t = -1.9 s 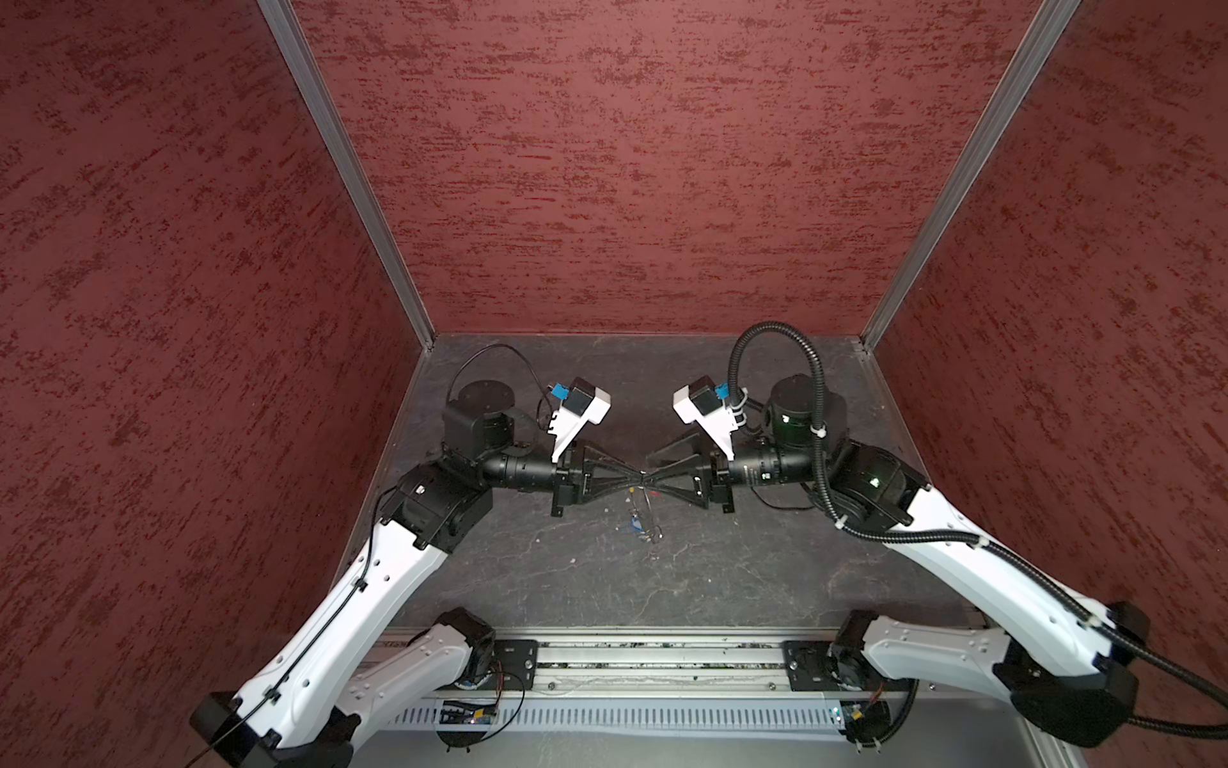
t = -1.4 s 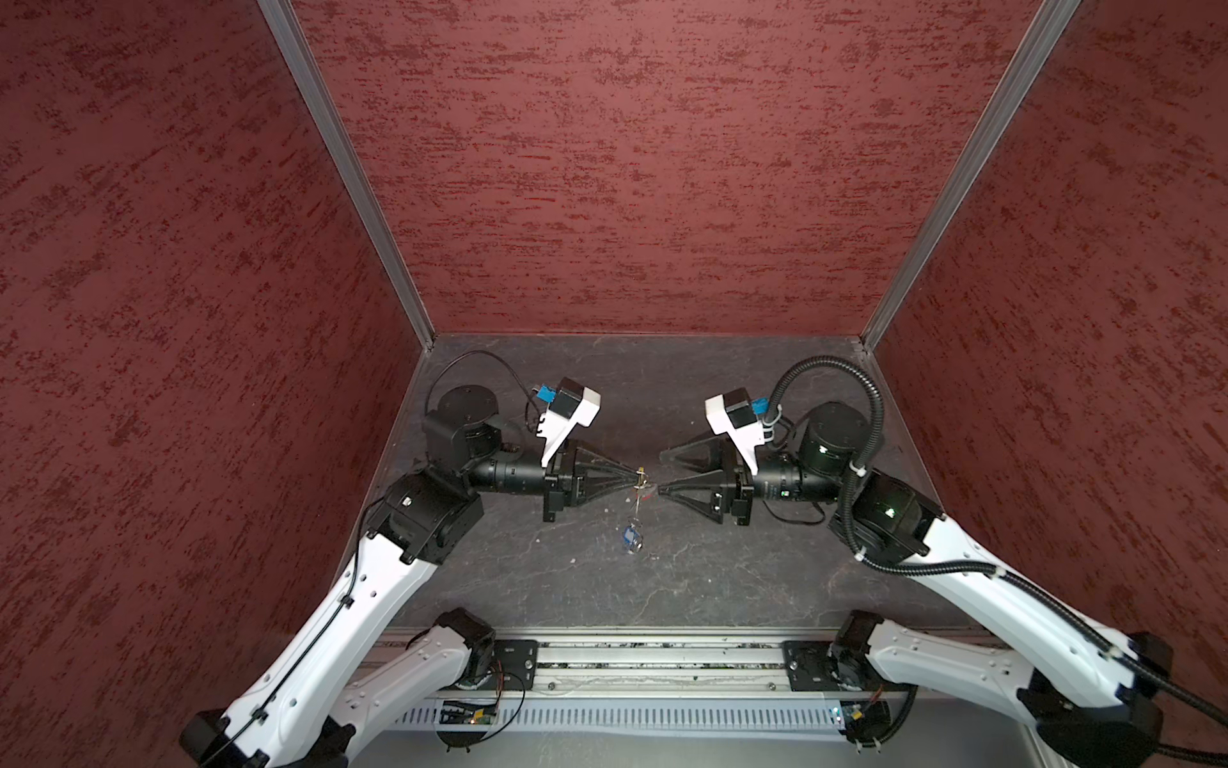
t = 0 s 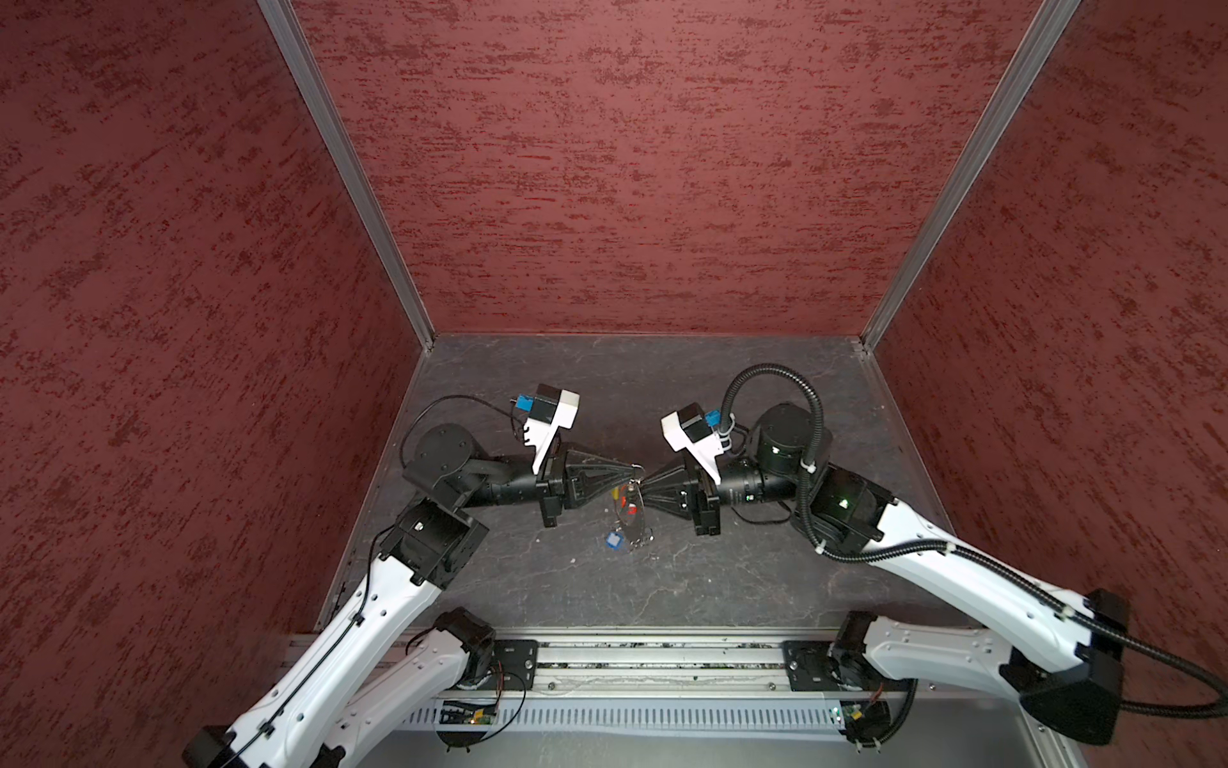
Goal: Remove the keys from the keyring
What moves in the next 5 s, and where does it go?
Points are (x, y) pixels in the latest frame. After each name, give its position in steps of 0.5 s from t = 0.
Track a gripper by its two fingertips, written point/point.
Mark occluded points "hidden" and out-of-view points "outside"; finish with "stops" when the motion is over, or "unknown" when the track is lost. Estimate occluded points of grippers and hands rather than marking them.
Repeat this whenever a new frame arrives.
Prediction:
keyring with coloured keys: (627, 509) (627, 507) (627, 505) (628, 503) (631, 505) (642, 510) (652, 515) stops
robot's left gripper: (633, 471)/(633, 471) (629, 476)/(629, 476) (628, 473)/(628, 474) (625, 471)/(625, 471) (624, 469)/(624, 469) (620, 458)/(624, 478) (631, 455)/(634, 474) (651, 475)/(652, 490) (654, 488)/(654, 493) stops
robot's right gripper: (627, 498)/(627, 497) (653, 493)/(655, 465) (632, 471)/(634, 454) (633, 471)/(633, 464) (631, 474)/(631, 469) (632, 478)/(632, 478) (654, 486)/(654, 486) (660, 494)/(660, 494) (661, 488)/(661, 488) (658, 488)/(658, 488) (661, 491)/(668, 466)

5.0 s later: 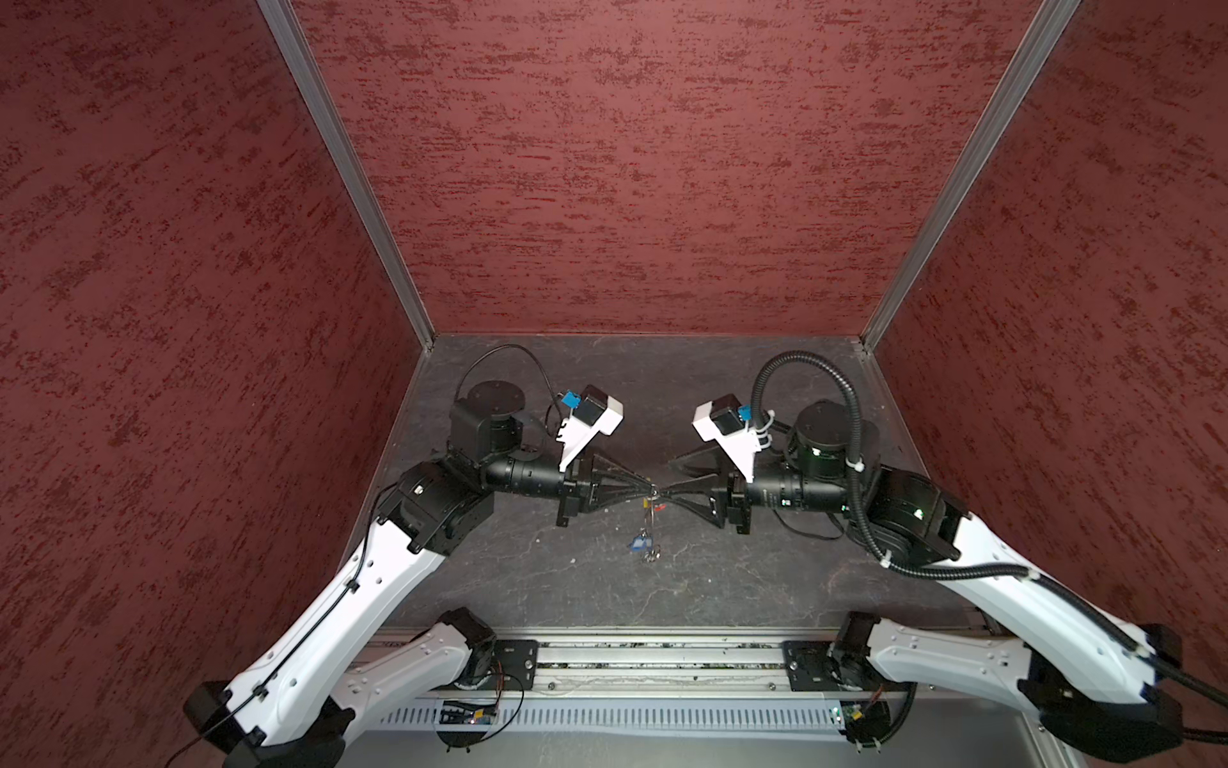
robot's left gripper: (649, 489)/(649, 489) (647, 488)/(647, 488) (643, 483)/(643, 483) (643, 480)/(643, 480) (643, 475)/(643, 475) (641, 477)/(641, 478) (639, 476)/(639, 477) (638, 473)/(638, 473) (638, 473)/(638, 473) (638, 456)/(641, 480) (653, 477)/(655, 488)
robot's right gripper: (661, 491)/(668, 466) (652, 508)/(654, 478) (650, 506)/(649, 490) (644, 500)/(644, 499) (635, 504)/(635, 503) (657, 504)/(660, 478) (651, 481)/(653, 459) (645, 482)/(645, 474) (644, 480)/(644, 480) (657, 487)/(657, 487) (659, 498)/(659, 498)

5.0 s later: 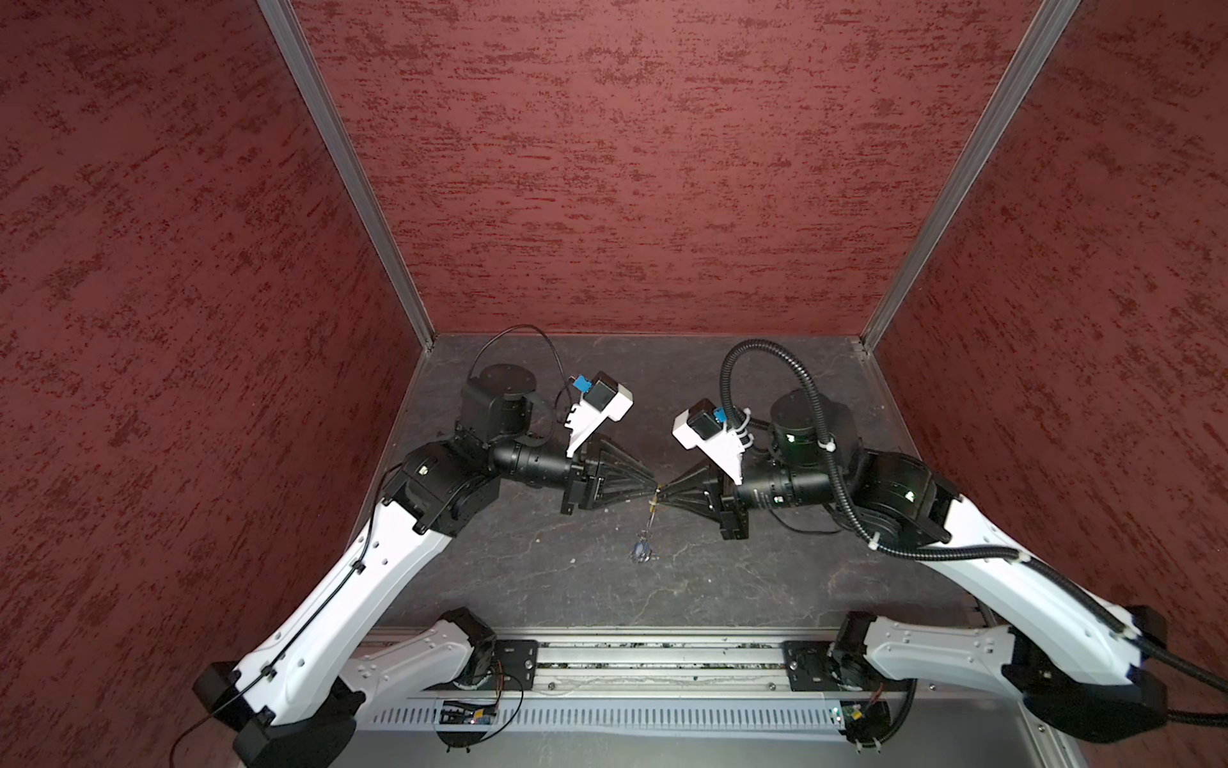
keyring with coloured keys: (649, 520) (652, 521) (655, 522) (651, 516) (645, 506) (649, 503) (641, 502) (633, 501) (641, 505) (649, 509) (639, 513)
robot's left gripper: (653, 477)/(655, 488) (654, 488)/(655, 494) (655, 487)/(656, 491) (655, 487)/(655, 487) (643, 472)/(643, 472) stops
robot's right gripper: (659, 498)/(659, 498) (660, 496)/(660, 496) (659, 493)/(659, 493) (659, 490)/(659, 490) (668, 500)/(673, 468) (650, 496)/(652, 478) (648, 487)/(648, 487) (641, 494)/(641, 493) (635, 494)/(635, 493) (662, 485)/(664, 458) (645, 478)/(646, 464)

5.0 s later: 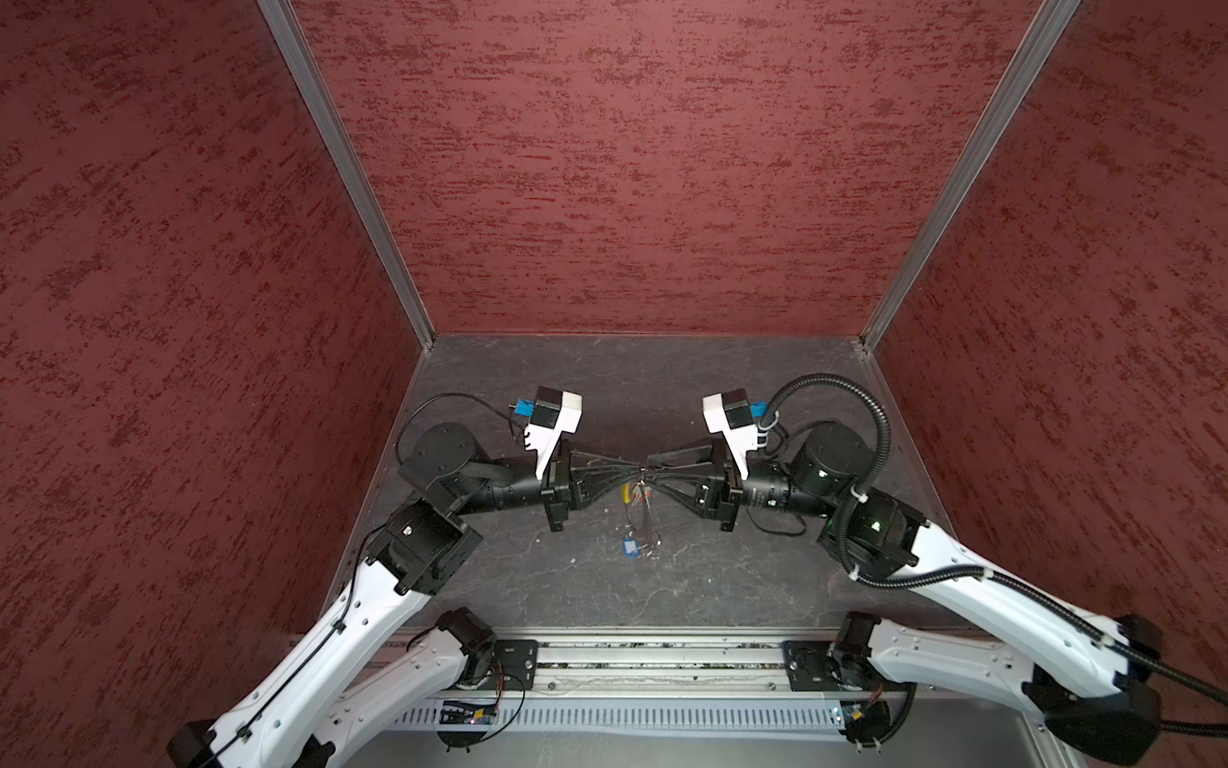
robot's left gripper: (639, 468)/(639, 469) (639, 467)/(639, 467) (636, 451)/(641, 480) (645, 471)/(648, 485) (649, 484)/(650, 491) (651, 487)/(652, 489) (650, 484)/(650, 484) (647, 470)/(647, 470) (643, 463)/(643, 464) stops
robot's right gripper: (645, 478)/(646, 464) (644, 478)/(644, 478) (654, 486)/(654, 486) (653, 490)/(653, 490) (655, 488)/(655, 488) (656, 487)/(656, 487) (655, 487)/(659, 469) (657, 493)/(661, 461) (657, 485)/(658, 466) (651, 481)/(651, 480) (640, 487)/(640, 487)

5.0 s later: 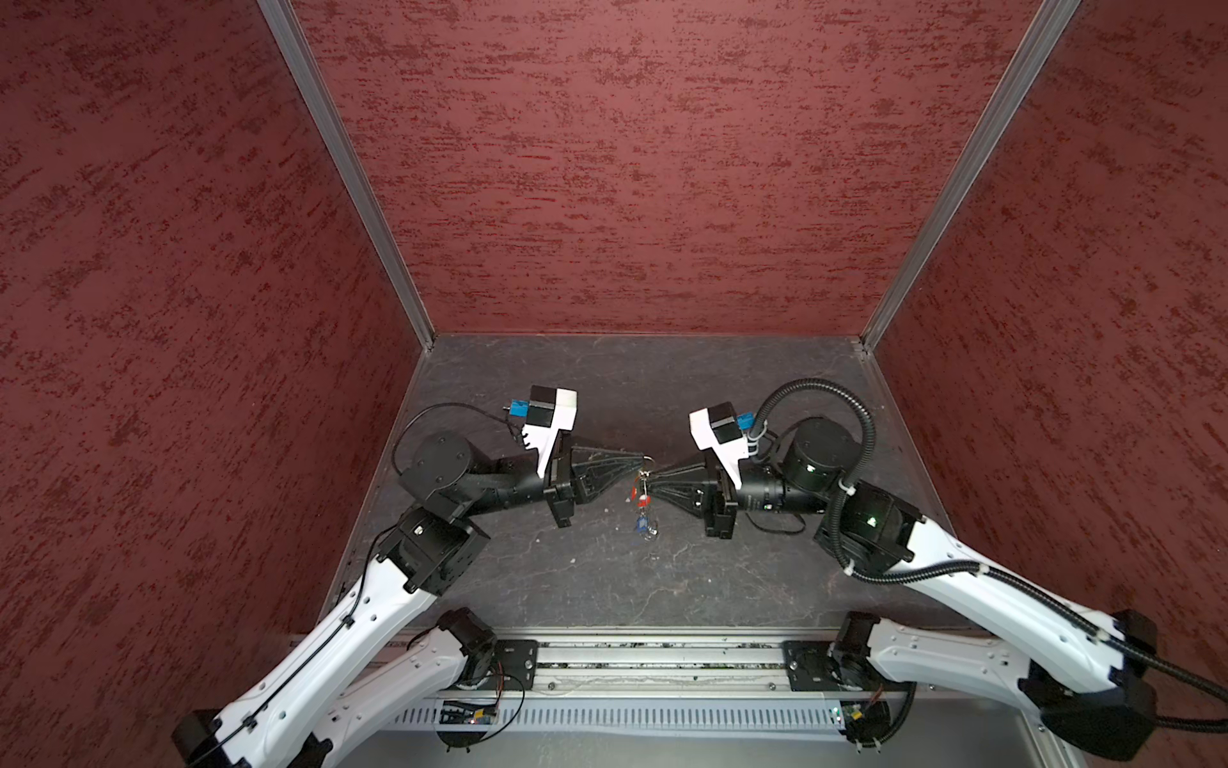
robot's left gripper: (642, 458)/(642, 459) (641, 458)/(641, 459) (642, 458)/(642, 458) (641, 455)/(641, 455) (640, 452)/(642, 459) (647, 457)/(649, 477) (644, 475)/(646, 487) (647, 478)/(648, 482) (649, 480)/(649, 481) (646, 477)/(646, 477) (642, 461)/(642, 461)
robot's right gripper: (640, 487)/(640, 487) (650, 493)/(652, 474) (660, 462)/(664, 437) (646, 461)/(647, 453) (650, 465)/(650, 465) (651, 471)/(651, 471) (651, 483)/(651, 483) (653, 484)/(653, 484) (653, 484)/(653, 484) (655, 484)/(660, 463) (662, 501)/(668, 473)

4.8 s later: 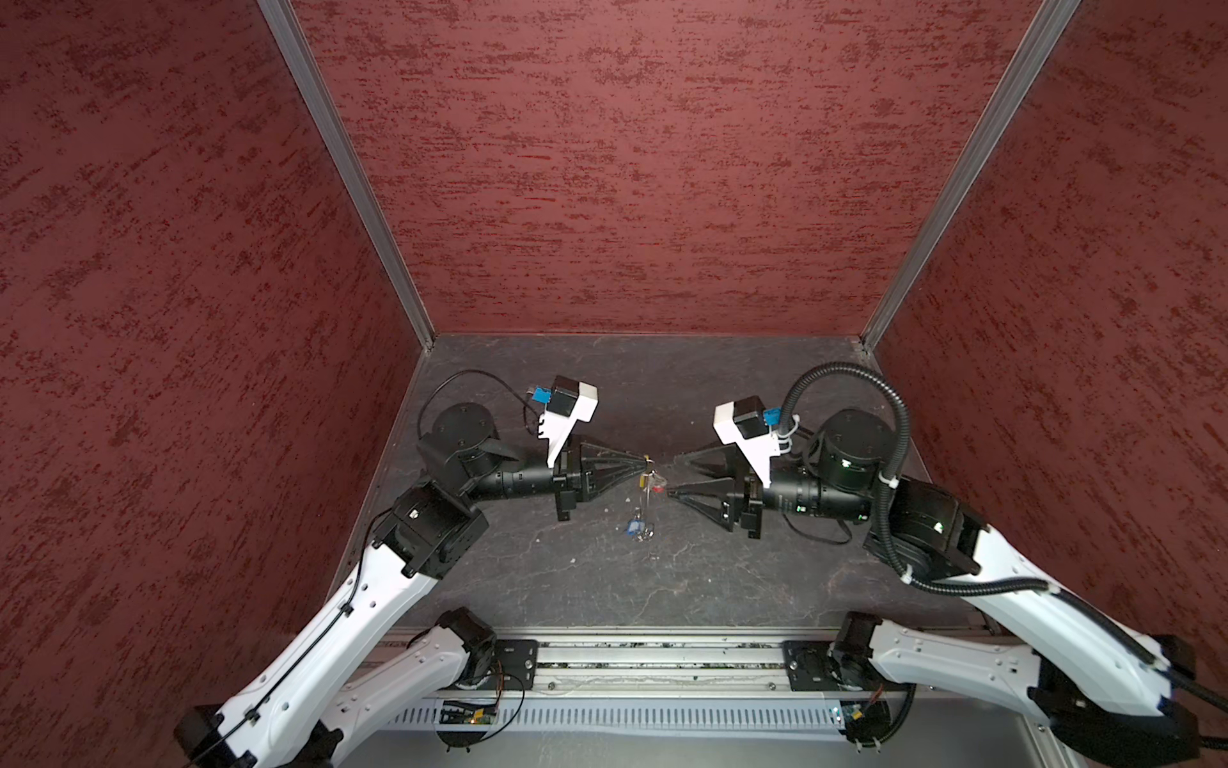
keyring with coloured keys: (647, 495) (646, 493) (645, 491) (643, 490) (637, 487) (625, 478) (620, 463) stops
robot's left gripper: (645, 464)/(645, 464) (640, 458)/(640, 458) (640, 457)/(640, 457) (639, 454)/(639, 454) (638, 451)/(638, 451) (637, 448)/(637, 448) stops
robot's right gripper: (667, 492)/(673, 464) (659, 491)/(664, 461) (649, 481)/(651, 468) (646, 475)/(646, 475) (637, 478)/(638, 478) (629, 479)/(629, 478) (619, 473)/(619, 472) (613, 473)/(613, 472) (611, 472)/(611, 471) stops

